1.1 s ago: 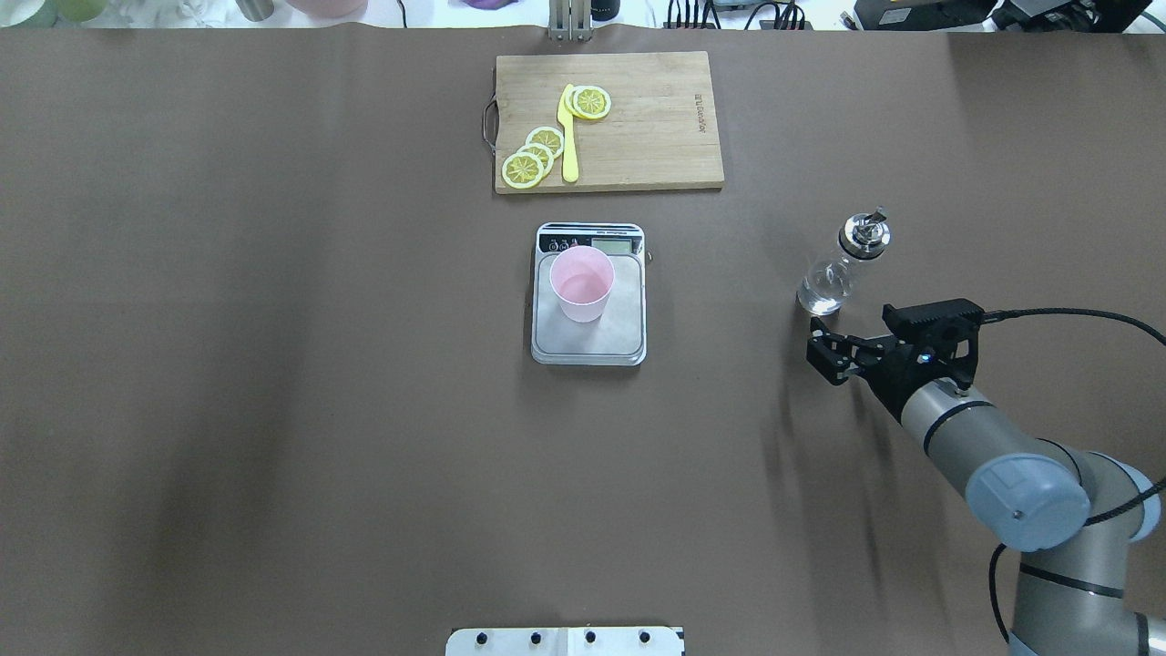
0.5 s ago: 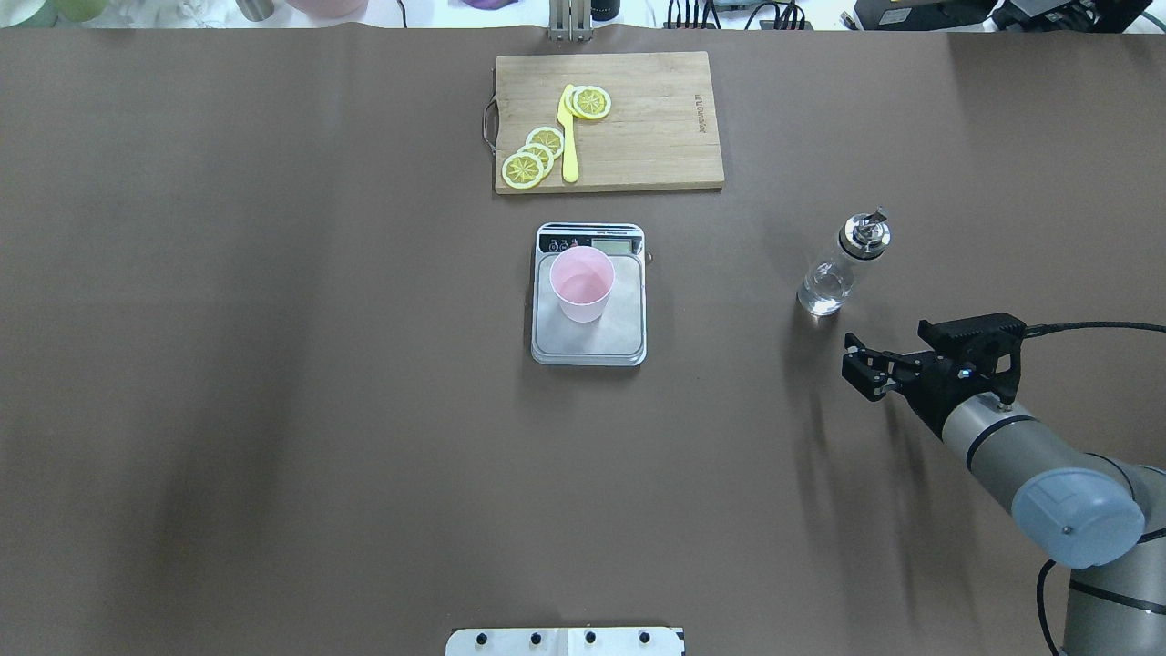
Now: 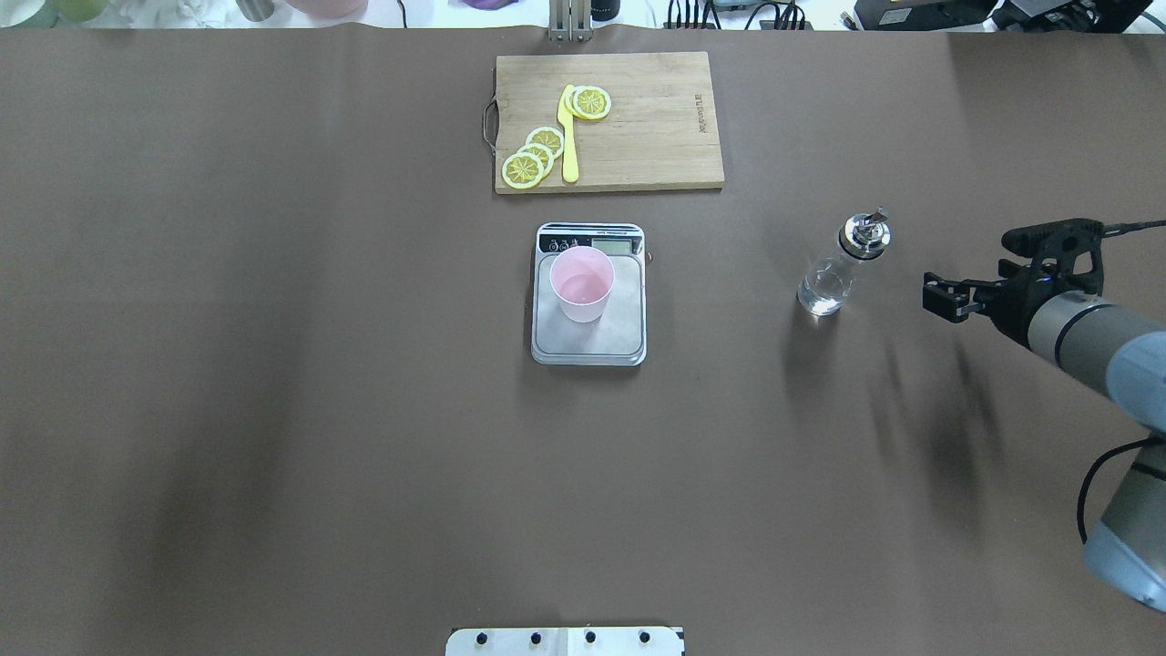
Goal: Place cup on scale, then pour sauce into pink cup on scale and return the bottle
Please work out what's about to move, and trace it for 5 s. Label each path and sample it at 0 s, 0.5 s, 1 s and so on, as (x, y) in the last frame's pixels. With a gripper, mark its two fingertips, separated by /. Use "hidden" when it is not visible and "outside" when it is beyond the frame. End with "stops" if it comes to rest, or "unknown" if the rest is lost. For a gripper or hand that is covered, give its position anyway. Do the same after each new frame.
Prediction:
robot's right gripper: (930, 277)/(999, 265) (1045, 232)/(1115, 216) (1154, 185)/outside outside outside outside outside outside stops

